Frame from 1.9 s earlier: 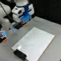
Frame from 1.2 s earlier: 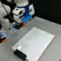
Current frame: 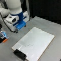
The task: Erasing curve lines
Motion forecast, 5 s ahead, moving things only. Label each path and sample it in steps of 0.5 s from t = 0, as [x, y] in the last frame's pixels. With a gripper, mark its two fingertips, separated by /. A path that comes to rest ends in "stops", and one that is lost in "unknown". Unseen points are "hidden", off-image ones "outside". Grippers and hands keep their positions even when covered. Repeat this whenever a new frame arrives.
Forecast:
gripper: [18, 32]/[25, 27] [14, 38]/[21, 32] [10, 45]/[18, 38] [9, 49]/[17, 42] [10, 52]/[18, 45] [11, 52]/[18, 46] [12, 53]/[19, 46] [14, 54]/[20, 47] [14, 55]/[21, 48] [15, 55]/[21, 48] [16, 57]/[22, 50]

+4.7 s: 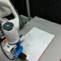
black whiteboard eraser: [20, 55] [20, 55] [20, 55] [20, 55] [19, 54] [18, 53] [17, 52] [17, 51] [18, 49] [18, 48] [19, 46]
gripper: [15, 56]/[21, 49] [16, 57]/[22, 50] [17, 59]/[23, 51] [17, 59]/[23, 52] [18, 59]/[24, 52] [20, 58]/[23, 53] [18, 57]/[21, 52] [14, 53]/[19, 49] [15, 52]/[20, 48] [17, 50]/[21, 47] [16, 48]/[21, 46]

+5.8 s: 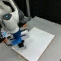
black whiteboard eraser: [20, 43] [21, 43] [22, 44] [22, 44] [23, 45] [24, 46] [25, 46] [26, 46] [28, 45] [31, 45] [34, 44]
gripper: [18, 44]/[23, 42] [20, 44]/[25, 42] [20, 45]/[25, 43] [21, 45]/[25, 43] [22, 46]/[26, 44] [23, 46]/[27, 44] [24, 47]/[28, 45] [25, 47]/[29, 45] [28, 46]/[32, 44] [30, 45]/[34, 43] [33, 45]/[37, 43]

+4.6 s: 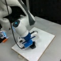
black whiteboard eraser: [31, 45] [35, 44] [36, 43] [36, 43] [32, 41] [28, 40] [23, 41] [20, 43] [19, 47] [20, 52] [21, 54]
gripper: [30, 45]/[34, 43] [34, 45]/[38, 43] [36, 43]/[40, 41] [35, 43]/[40, 41] [30, 42]/[34, 40] [27, 41]/[31, 39] [22, 41]/[26, 39] [18, 45]/[23, 42] [18, 49]/[22, 45] [19, 55]/[23, 50] [19, 57]/[23, 53]

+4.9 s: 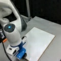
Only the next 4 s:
black whiteboard eraser: [20, 54] [21, 55] [21, 56] [21, 57] stops
gripper: [19, 57]/[23, 52] [19, 59]/[23, 54] [20, 59]/[23, 55] [20, 59]/[23, 55] [20, 59]/[23, 55] [20, 60]/[24, 54] [19, 60]/[24, 53] [16, 55]/[23, 48] [19, 47]/[25, 41]

